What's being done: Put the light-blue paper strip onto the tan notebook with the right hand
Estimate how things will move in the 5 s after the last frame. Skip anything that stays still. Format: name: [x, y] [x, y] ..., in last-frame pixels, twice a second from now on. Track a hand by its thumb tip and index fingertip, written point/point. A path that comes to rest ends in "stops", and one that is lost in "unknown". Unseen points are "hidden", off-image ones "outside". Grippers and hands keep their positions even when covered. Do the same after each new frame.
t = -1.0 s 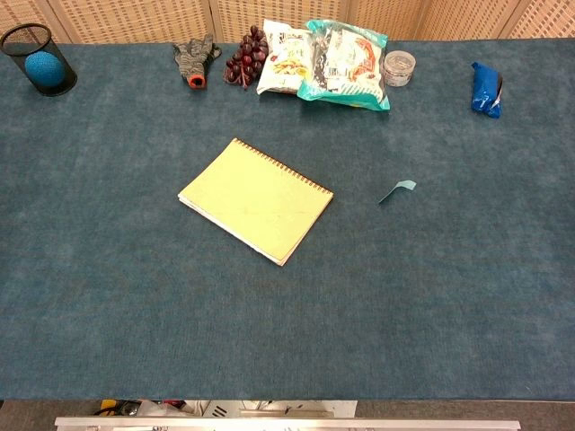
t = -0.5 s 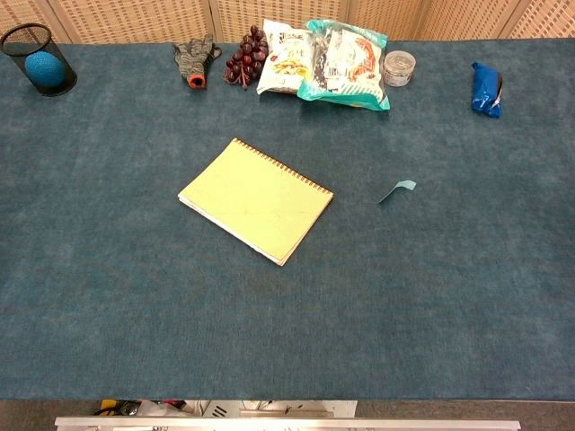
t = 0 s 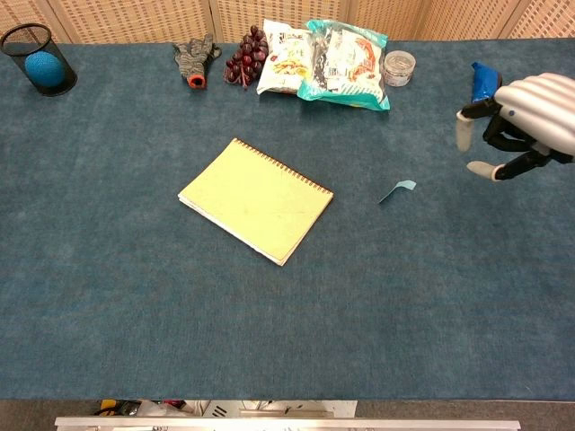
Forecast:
light-blue paper strip: [398, 189] [398, 189] [398, 189] [398, 189] [394, 190] [372, 188] [311, 190] [272, 198] [277, 207] [284, 211] [287, 214]
silver robot hand: [469, 166]/[464, 149] [419, 189]/[411, 176] [404, 195]/[397, 183] [393, 199]/[386, 188] [385, 199]/[385, 192] [360, 190]/[364, 184] [296, 184]/[300, 181] [257, 193]/[261, 189] [261, 201]/[265, 197] [269, 211]/[267, 192] [278, 207]/[269, 179]

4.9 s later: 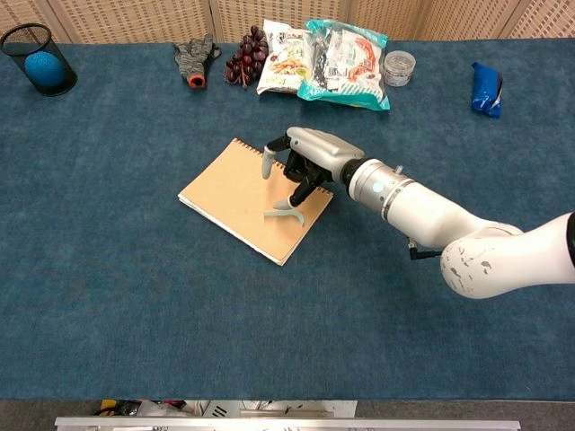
light-blue paper strip: [287, 215] [287, 212] [285, 212] [289, 210] [304, 211] [302, 210] [303, 211] [303, 211] [304, 212] [297, 213] [294, 213]
silver robot hand: [275, 206]/[266, 178] [291, 210]/[280, 182] [295, 208]/[284, 179] [301, 207]/[291, 179] [307, 208]/[298, 181] [305, 207]/[296, 179] [308, 213]/[299, 187] [311, 211]/[301, 186] [310, 212]/[301, 187] [304, 214]/[295, 190] [302, 213]/[293, 186]

